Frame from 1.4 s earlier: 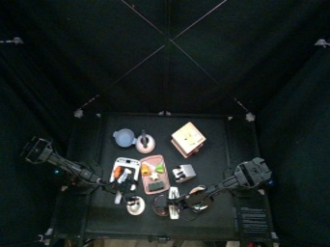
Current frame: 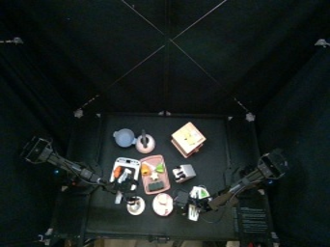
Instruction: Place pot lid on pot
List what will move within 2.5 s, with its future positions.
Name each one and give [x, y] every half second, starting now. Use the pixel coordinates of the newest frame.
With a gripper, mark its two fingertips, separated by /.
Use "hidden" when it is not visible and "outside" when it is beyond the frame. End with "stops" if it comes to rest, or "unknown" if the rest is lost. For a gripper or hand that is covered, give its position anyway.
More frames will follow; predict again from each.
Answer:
robot's right gripper: [182, 209]/[183, 200] [195, 203]/[197, 195] [198, 201]/[201, 193] [198, 202]/[200, 194] [199, 202]/[201, 195] [198, 203]/[201, 192]

